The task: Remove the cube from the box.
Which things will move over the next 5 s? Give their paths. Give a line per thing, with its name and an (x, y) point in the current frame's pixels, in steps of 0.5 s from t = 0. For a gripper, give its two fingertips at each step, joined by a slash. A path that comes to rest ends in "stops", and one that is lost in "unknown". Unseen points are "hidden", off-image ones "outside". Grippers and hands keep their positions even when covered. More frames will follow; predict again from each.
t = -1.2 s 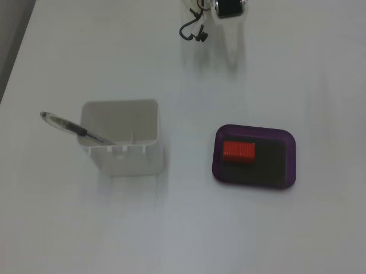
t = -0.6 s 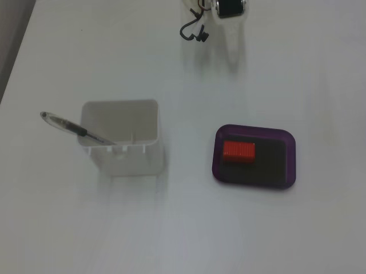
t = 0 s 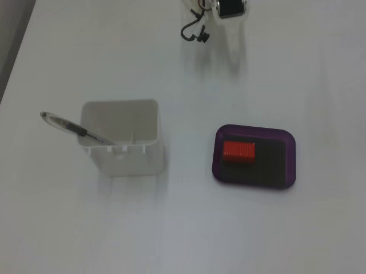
red block: (239, 152) (239, 152) (239, 152) (239, 152) (239, 152) (239, 148) (241, 104) (233, 80) (228, 87) (229, 92) (229, 94)
gripper: (235, 58)/(235, 58) (243, 58)/(243, 58) (257, 106)/(259, 118) (258, 138)/(261, 151) (239, 142)/(239, 155) (240, 141)/(240, 145) (241, 96)/(241, 99) (231, 82)/(232, 85) (228, 86)/(229, 89) (229, 81)/(230, 92) (228, 58)/(230, 61)

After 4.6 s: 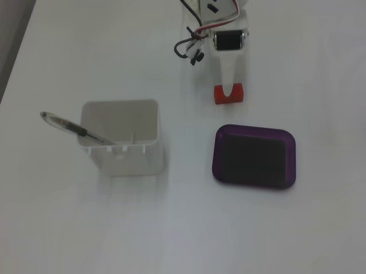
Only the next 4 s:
gripper: (229, 80)/(230, 90) (227, 58)/(229, 60) (225, 71)/(227, 74) (225, 70)/(225, 70) stops

